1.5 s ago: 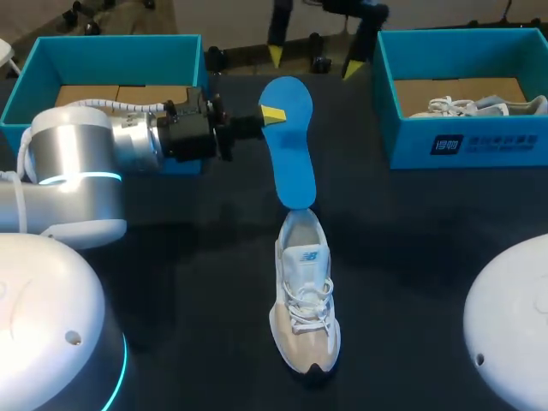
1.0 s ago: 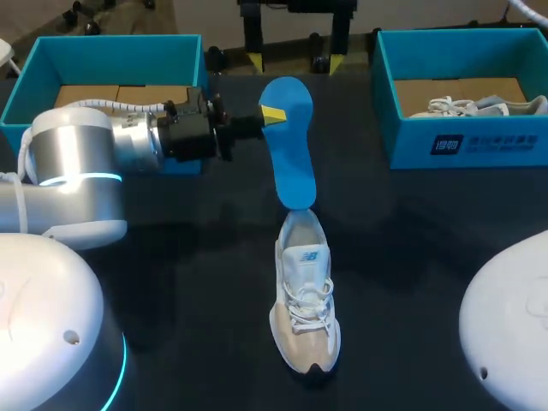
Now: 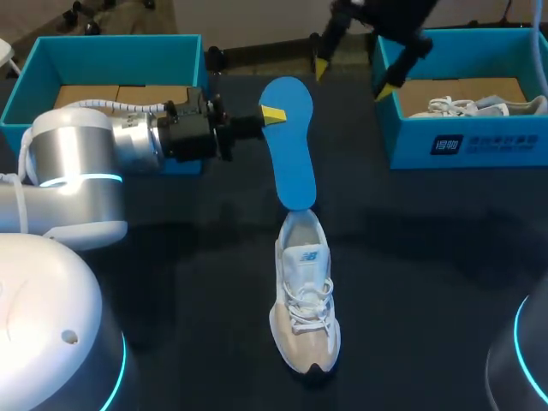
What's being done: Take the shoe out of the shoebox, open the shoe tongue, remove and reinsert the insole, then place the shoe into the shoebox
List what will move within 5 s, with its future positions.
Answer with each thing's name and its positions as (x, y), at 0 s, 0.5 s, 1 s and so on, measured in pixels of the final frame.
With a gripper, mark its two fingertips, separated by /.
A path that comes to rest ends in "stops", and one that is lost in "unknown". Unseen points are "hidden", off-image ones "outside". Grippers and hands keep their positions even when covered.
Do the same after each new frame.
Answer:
black and blue insole: (289, 141) (289, 141) (289, 141) (288, 139) (278, 124) (277, 111) (281, 106) (283, 107) (284, 108) stops
robot's left gripper: (285, 118)/(285, 115) (285, 118)/(285, 115) (285, 118)/(285, 115) (284, 117)/(284, 115) (274, 109)/(274, 108) (277, 101)/(277, 102) (278, 112)/(278, 114) (282, 106)/(283, 109) (285, 107)/(285, 110) (281, 108)/(282, 111) (279, 108)/(279, 111)
robot's right gripper: (320, 80)/(371, 99) (332, 90)/(366, 121) (336, 96)/(347, 135) (340, 103)/(336, 142) stops

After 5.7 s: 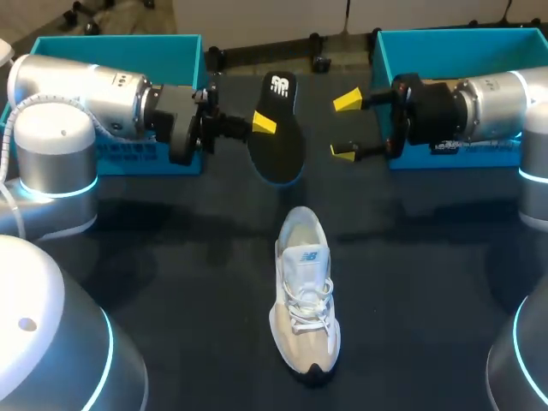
black and blue insole: (277, 133) (282, 139) (290, 136) (293, 137) stops
robot's left gripper: (274, 130)/(274, 132) (279, 137)/(279, 139) (289, 136)/(289, 138) stops
robot's right gripper: (334, 109)/(332, 148) (320, 117)/(320, 155) (308, 129)/(308, 166) (306, 135)/(306, 166) (300, 148)/(300, 162) (301, 145)/(301, 158) (298, 147)/(298, 156) (295, 147)/(295, 153) (299, 147)/(299, 151) (302, 145)/(302, 149) (301, 145)/(301, 147)

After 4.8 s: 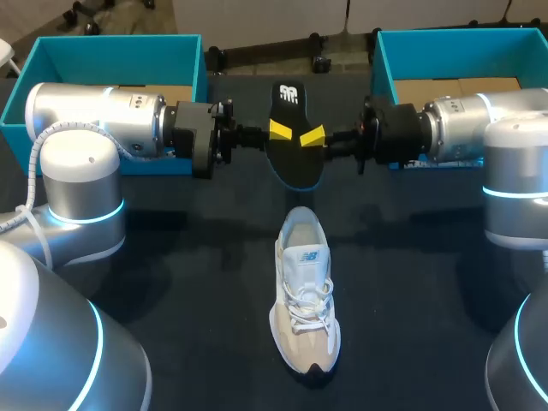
black and blue insole: (294, 139) (295, 141) (302, 136) (305, 130) (313, 134) (314, 135) (319, 145) (320, 154) (320, 163) (319, 168) (308, 166)
robot's left gripper: (291, 136)/(290, 138) (290, 136)/(289, 146) (266, 134)/(252, 174) (262, 129)/(247, 173) (257, 145)/(241, 192) (260, 143)/(242, 189) (251, 172)/(234, 213) (255, 169)/(237, 209) (250, 197)/(239, 232) (250, 201)/(241, 235) (254, 221)/(248, 254)
robot's right gripper: (301, 144)/(301, 148) (302, 145)/(302, 147) (310, 144)/(310, 145) (312, 144)/(313, 145) (321, 153)/(321, 154) (322, 153)/(322, 154) (323, 166)/(323, 166) (322, 168)/(323, 168) (324, 191)/(325, 191) (323, 195)/(323, 195) (312, 195)/(312, 194)

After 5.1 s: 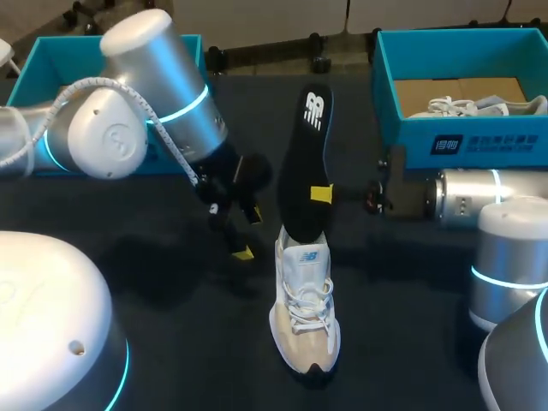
black and blue insole: (306, 165) (306, 165) (305, 171) (306, 171) (305, 176) (306, 185) (306, 194) (306, 201) (305, 207) stops
robot's left gripper: (256, 224)/(249, 256) (258, 227)/(252, 258) (263, 229)/(258, 263) (265, 233)/(259, 268) stops
robot's right gripper: (311, 193)/(311, 193) (312, 194)/(312, 193) (309, 199)/(310, 198) (309, 198)/(310, 198) (307, 202)/(307, 202) (306, 212)/(306, 211) (308, 223)/(308, 223) (314, 233)/(314, 233) (310, 242)/(310, 242) (306, 240)/(306, 236) (302, 238)/(302, 233)

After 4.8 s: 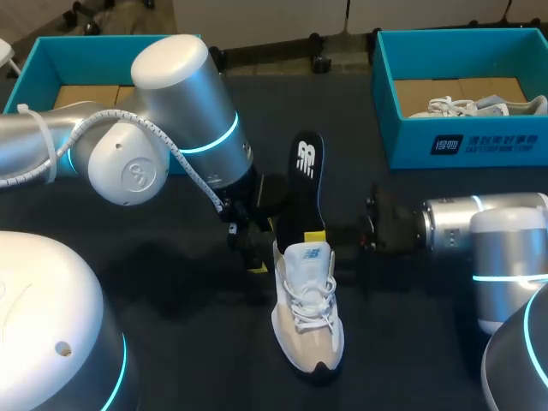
black and blue insole: (303, 210) (302, 210) (302, 210) (304, 217) (305, 223) (304, 229) (303, 235) (303, 236) (303, 239) (305, 249) (306, 254)
robot's right gripper: (304, 239)/(305, 235) (299, 233)/(299, 227) (287, 219)/(288, 214) (289, 219)/(289, 218) (294, 231)/(294, 231) (294, 246)/(294, 246) (290, 246)/(290, 243) (287, 237)/(287, 233) (286, 224)/(286, 224) (291, 242)/(291, 242) (288, 247)/(289, 246)

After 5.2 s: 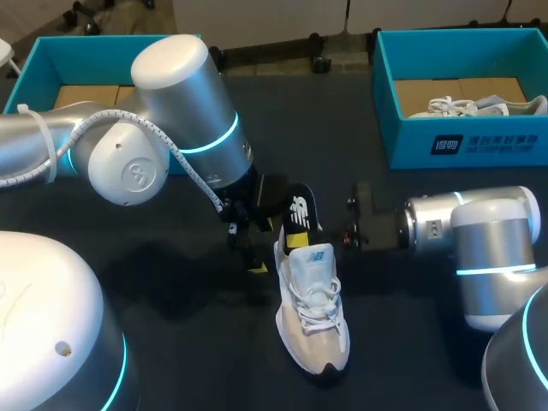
black and blue insole: (306, 254) (306, 254) (307, 261) (307, 268) (308, 270) (308, 274) (310, 285) (310, 286) (310, 289) stops
robot's right gripper: (287, 242)/(288, 240) (287, 228)/(288, 227) (289, 236)/(289, 236) (287, 246)/(288, 245) (287, 233)/(288, 230) (289, 233)/(290, 233) (289, 245)/(290, 245) (287, 231)/(289, 229) (288, 238)/(288, 238) (286, 241)/(288, 240) (286, 229)/(291, 225)

